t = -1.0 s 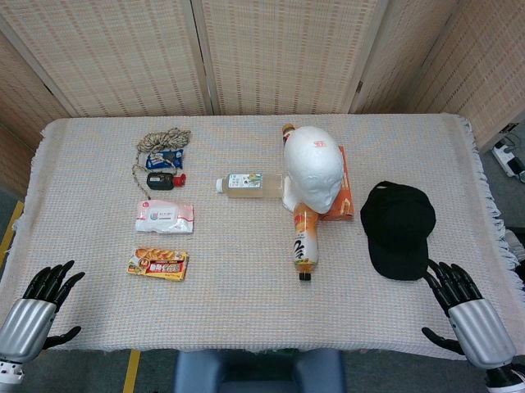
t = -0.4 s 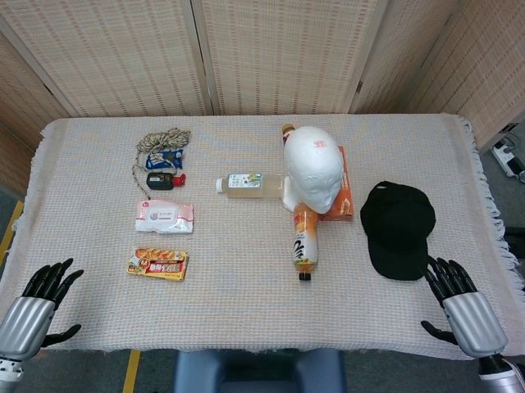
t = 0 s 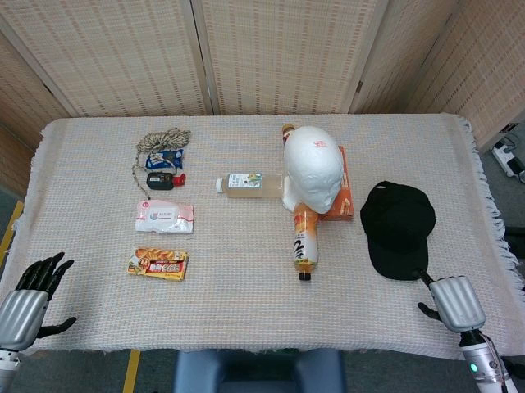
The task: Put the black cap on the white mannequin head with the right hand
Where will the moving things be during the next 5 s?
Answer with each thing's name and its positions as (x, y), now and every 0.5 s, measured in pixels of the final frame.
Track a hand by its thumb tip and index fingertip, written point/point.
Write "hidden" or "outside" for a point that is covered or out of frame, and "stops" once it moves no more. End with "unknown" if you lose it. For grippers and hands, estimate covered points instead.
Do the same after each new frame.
black cap: (398, 229) (398, 229) (398, 229) (398, 229) (398, 229) (398, 225) (399, 217) (400, 211) (417, 191) (431, 167) (358, 129)
left robot hand: (75, 318)/(73, 261) (76, 317)/(71, 259) (75, 316)/(69, 258) (73, 315)/(67, 257) (71, 312)/(64, 254) (68, 309)/(59, 251) (66, 307)/(56, 250) (64, 307)/(52, 250) (64, 308)/(51, 250) (60, 306)/(47, 249) (55, 301)/(39, 245)
right robot hand: (419, 305)/(414, 272) (427, 293)/(430, 274) (412, 291)/(419, 269) (409, 286)/(417, 264) (407, 282)/(415, 258) (406, 274)/(417, 249) (408, 264)/(421, 240) (411, 254)/(424, 233) (428, 227)/(440, 213) (422, 190)/(446, 178) (354, 159)/(374, 143)

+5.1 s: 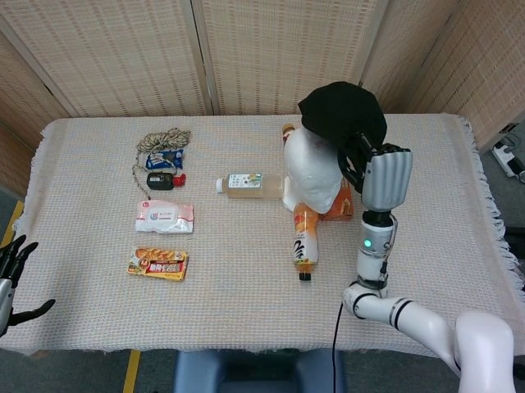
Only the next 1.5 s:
black cap: (344, 121) (323, 138) (315, 160) (315, 169)
right robot hand: (340, 153)/(359, 136) (316, 176)/(330, 159) (310, 205)/(317, 186) (321, 215)/(329, 188)

